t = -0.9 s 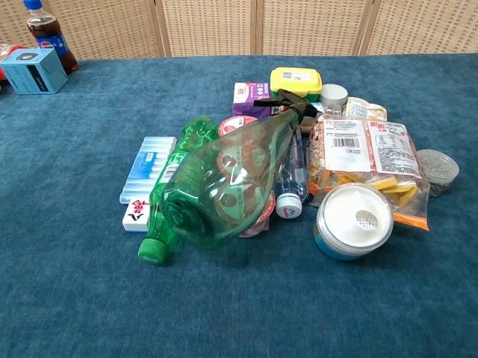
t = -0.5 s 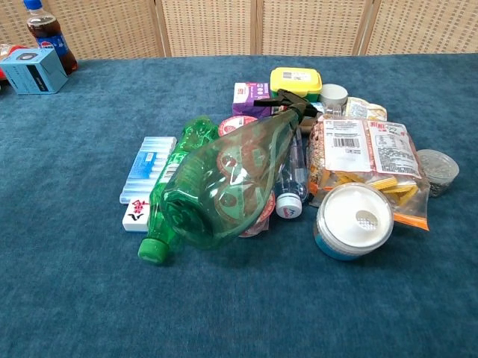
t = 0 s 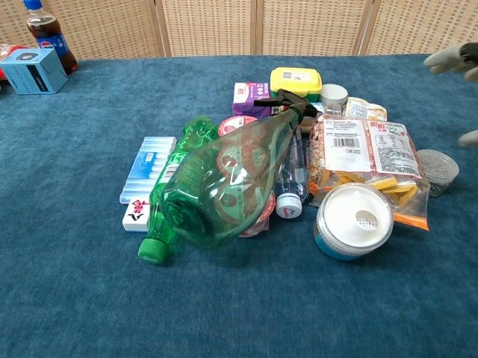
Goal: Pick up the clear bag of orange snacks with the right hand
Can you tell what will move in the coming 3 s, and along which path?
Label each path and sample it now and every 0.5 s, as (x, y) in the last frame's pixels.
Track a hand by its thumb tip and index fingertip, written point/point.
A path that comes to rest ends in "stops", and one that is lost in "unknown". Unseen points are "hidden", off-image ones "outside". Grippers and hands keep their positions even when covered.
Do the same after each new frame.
clear bag of orange snacks: (368, 169) (367, 169) (352, 166) (352, 152) (382, 85) (386, 34) (388, 4)
snack jar with white lid: (353, 222) (351, 222) (337, 242) (334, 284) stops
translucent green spray bottle: (228, 175) (228, 175) (219, 170) (213, 165) stops
clear water bottle with white cap: (291, 170) (290, 170) (279, 167) (272, 163) stops
pack of red-lidded cups: (243, 177) (243, 177) (232, 175) (223, 172) stops
right robot hand: (459, 142)/(425, 63) (404, 174)/(358, 102) (375, 175)/(333, 111) (369, 144)/(346, 102) (400, 84)/(384, 43) outside outside

